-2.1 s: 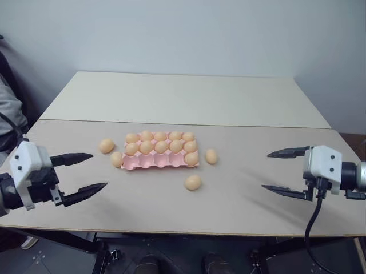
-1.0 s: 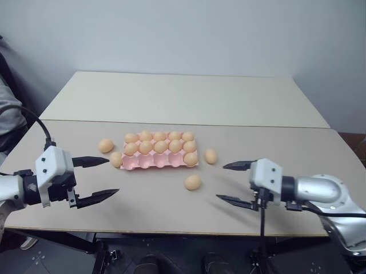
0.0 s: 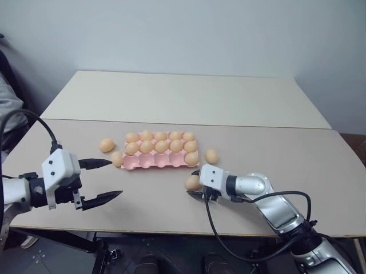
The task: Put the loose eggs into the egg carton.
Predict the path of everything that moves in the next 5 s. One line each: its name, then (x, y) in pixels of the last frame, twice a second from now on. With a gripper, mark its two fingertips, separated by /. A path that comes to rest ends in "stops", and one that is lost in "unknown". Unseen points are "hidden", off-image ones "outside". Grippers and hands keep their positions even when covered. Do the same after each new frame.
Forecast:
brown egg: (193, 183) (185, 172) (171, 154) (170, 154) (174, 159) (175, 159) (174, 160) stops
brown egg: (212, 156) (211, 156) hidden hidden hidden (211, 156) (210, 156) (209, 156) (203, 152) (196, 148) (177, 151)
left gripper: (113, 163)/(124, 191) (108, 164)/(119, 192) (101, 168)/(113, 195) (102, 167)/(114, 194) (104, 163)/(116, 191) (112, 161)/(123, 190) (118, 159)/(128, 188) (123, 159)/(132, 189) (119, 162)/(129, 191) (116, 165)/(126, 194) (112, 168)/(122, 196)
right gripper: (191, 174)/(186, 191) (183, 164)/(179, 179) (169, 145)/(166, 161) (169, 142)/(167, 163) (178, 144)/(174, 171) (203, 146)/(196, 171) (212, 144)/(203, 166) (217, 143)/(206, 163) (208, 141)/(200, 159) (198, 139)/(194, 155) (176, 144)/(176, 159)

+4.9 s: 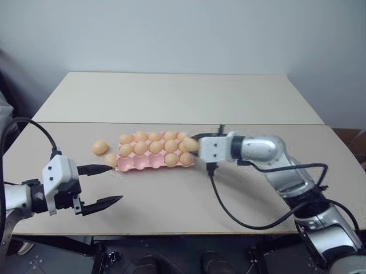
brown egg: (171, 160) (172, 159) (172, 159) (172, 159) (173, 159) (173, 159) (174, 159) (175, 158) (175, 158) (175, 158) (179, 158)
brown egg: (191, 144) (171, 153) (164, 156) (157, 159) (158, 159) (158, 159) (159, 158) (160, 157) (160, 157) (160, 157) (164, 156)
left gripper: (113, 168)/(124, 196) (112, 169)/(123, 197) (112, 170)/(124, 198) (112, 171)/(124, 199) (97, 169)/(112, 193) (82, 167)/(101, 187) (85, 162)/(103, 179) (102, 153)/(116, 172) (113, 149)/(124, 167) (114, 153)/(122, 166) (113, 148)/(124, 161)
right gripper: (190, 138)/(189, 152) (170, 143)/(171, 162) (162, 141)/(164, 165) (164, 143)/(166, 171) (179, 149)/(178, 177) (195, 156)/(191, 183) (202, 158)/(196, 186) (204, 159)/(197, 186) stops

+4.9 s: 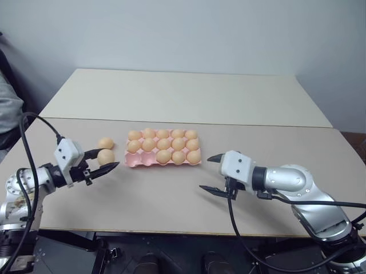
brown egg: (106, 158) (129, 152) (146, 155) stops
brown egg: (106, 144) hidden hidden hidden (106, 144) (107, 144) (106, 144) (106, 144) (110, 149) (118, 154) (132, 159)
left gripper: (109, 149)/(120, 162) (132, 143)/(142, 157) (141, 138)/(151, 156) (112, 146)/(127, 162) (84, 153)/(103, 169) (81, 148)/(103, 160) (93, 142)/(114, 152) (103, 138)/(121, 145) (113, 142)/(125, 151) (126, 147)/(132, 158) (132, 141)/(141, 160)
right gripper: (206, 160)/(199, 186) (208, 158)/(199, 184) (208, 156)/(199, 183) (210, 153)/(200, 181) (211, 150)/(202, 179) (211, 151)/(202, 180) (213, 150)/(204, 178) (215, 150)/(205, 177) (214, 151)/(205, 178) (213, 154)/(203, 179) (213, 155)/(203, 181)

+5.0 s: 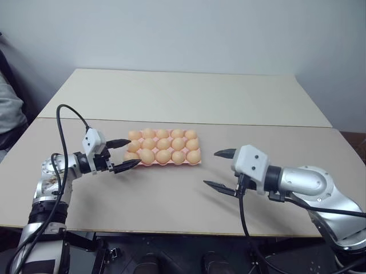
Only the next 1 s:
left gripper: (132, 141)/(141, 160) (117, 150)/(127, 170) (103, 150)/(115, 175)
right gripper: (213, 155)/(203, 181) (218, 155)/(208, 181) (247, 156)/(240, 185)

